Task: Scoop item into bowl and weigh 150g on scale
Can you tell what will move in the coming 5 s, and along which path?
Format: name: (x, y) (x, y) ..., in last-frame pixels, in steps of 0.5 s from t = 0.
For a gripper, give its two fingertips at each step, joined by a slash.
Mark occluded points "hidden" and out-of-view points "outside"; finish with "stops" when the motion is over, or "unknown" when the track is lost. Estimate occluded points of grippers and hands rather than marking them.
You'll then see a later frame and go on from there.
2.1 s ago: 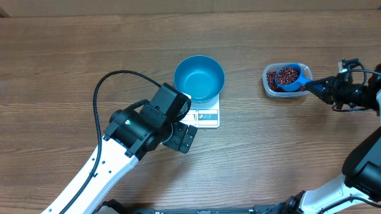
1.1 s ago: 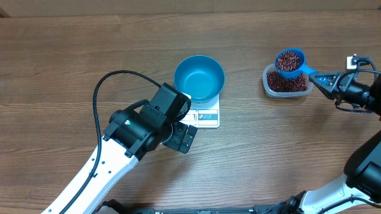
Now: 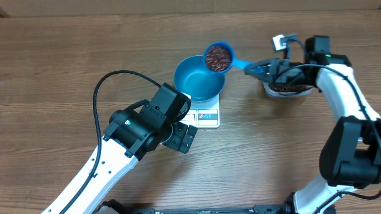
blue measuring scoop: (222, 58) (211, 70) (204, 79) (205, 76) (205, 72) (206, 67) (206, 60) stops
robot's right gripper: (245, 70)/(245, 70) (229, 77)/(229, 77) (221, 82)/(221, 82) (221, 79)/(221, 79) (223, 76)/(223, 76) (224, 72)/(224, 72) (225, 67)/(225, 67) (228, 64)/(228, 64) (223, 66)/(223, 66) stops

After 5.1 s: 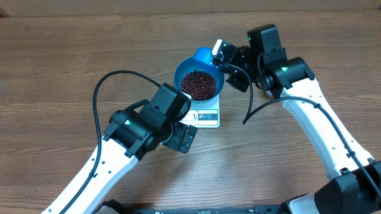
blue measuring scoop: (206, 57) (205, 68) (252, 55) (297, 58) (296, 68) hidden hidden hidden hidden (281, 80) (282, 79)
robot's right gripper: (223, 69)/(223, 69) (220, 75)/(220, 75) (268, 59)/(268, 59) (314, 79)/(314, 79) (303, 83)/(303, 83) (294, 83)/(294, 83) (286, 83)/(286, 83) (281, 84)/(281, 84) (275, 84)/(275, 84) (280, 83)/(280, 83) (283, 83)/(283, 83)

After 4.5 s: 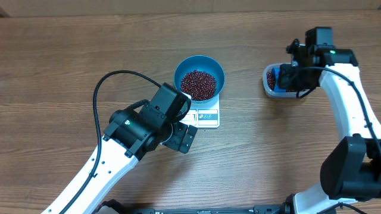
blue measuring scoop: (281, 80) (282, 79) (283, 79) (287, 78) (290, 78) (276, 74) (249, 67) (223, 59) (215, 59) (212, 61) (209, 63)
robot's right gripper: (280, 83)/(280, 83) (283, 83)/(283, 83) (287, 83)/(287, 83) (293, 83)/(293, 83) (298, 84)/(298, 84) (307, 81)/(307, 81) (279, 63)/(279, 63) (236, 65)/(236, 65) (223, 72)/(223, 72) (224, 72)/(224, 72) (220, 74)/(220, 74)

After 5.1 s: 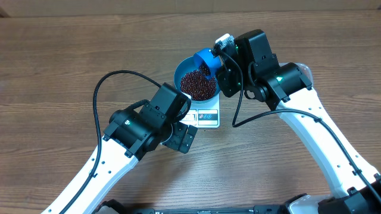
blue measuring scoop: (209, 63) (209, 63) (209, 63) (209, 64) (210, 65) (210, 65) (211, 65) (212, 64) (213, 65) (215, 69) (214, 71)
robot's right gripper: (220, 74)/(220, 74) (220, 74)/(220, 74) (220, 74)/(220, 74) (220, 74)/(220, 74) (220, 76)/(220, 76) (220, 75)/(220, 75) (222, 73)/(222, 73) (222, 73)/(222, 73) (223, 75)/(223, 75) (225, 80)/(225, 80) (224, 81)/(224, 81)

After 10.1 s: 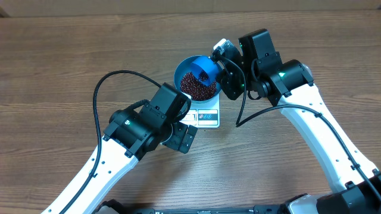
blue measuring scoop: (207, 70) (209, 69) (210, 70) (210, 71) (209, 72) (208, 73) (208, 72) (210, 72) (234, 59) (275, 58) (307, 66)
robot's right gripper: (219, 79)/(220, 79) (222, 77)/(222, 77) (222, 78)/(222, 78) (222, 80)/(222, 80) (222, 81)/(222, 80) (221, 81)/(221, 81) (221, 80)/(221, 80) (221, 81)/(221, 80) (245, 68)/(245, 68) (305, 65)/(305, 65) (311, 76)/(311, 76)

